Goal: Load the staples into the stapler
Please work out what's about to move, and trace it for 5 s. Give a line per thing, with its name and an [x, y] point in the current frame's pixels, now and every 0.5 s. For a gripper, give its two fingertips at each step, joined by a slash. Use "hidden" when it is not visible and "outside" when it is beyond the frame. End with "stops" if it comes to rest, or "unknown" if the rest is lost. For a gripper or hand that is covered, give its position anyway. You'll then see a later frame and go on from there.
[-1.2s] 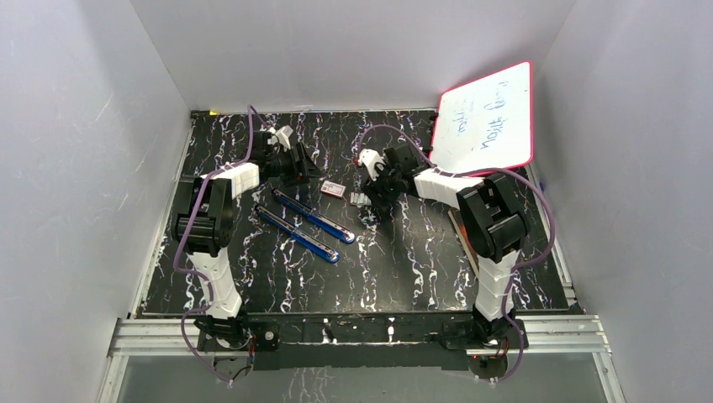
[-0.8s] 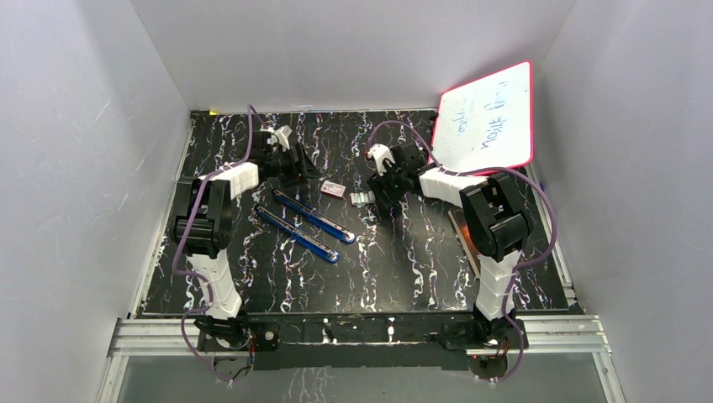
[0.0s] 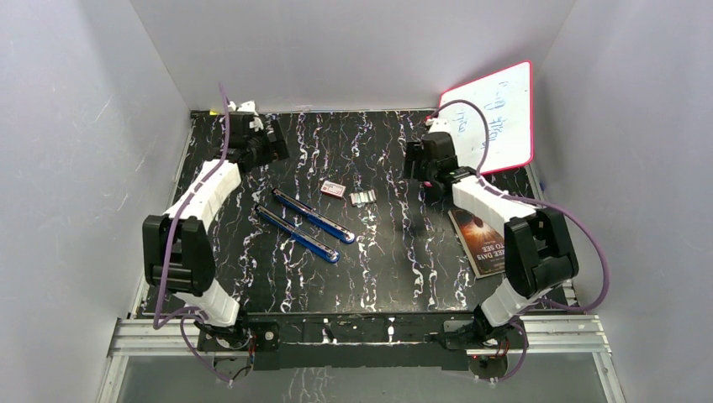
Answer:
left gripper: [287, 156]/[271, 163] [277, 158]/[259, 166] [281, 166]/[263, 172] [285, 173]/[268, 179] stops
right gripper: [405, 178]/[421, 181] [411, 182]/[427, 185] [392, 184]/[407, 187] [362, 192]/[375, 194] [359, 197]/[371, 198] [357, 198]/[368, 199] stops

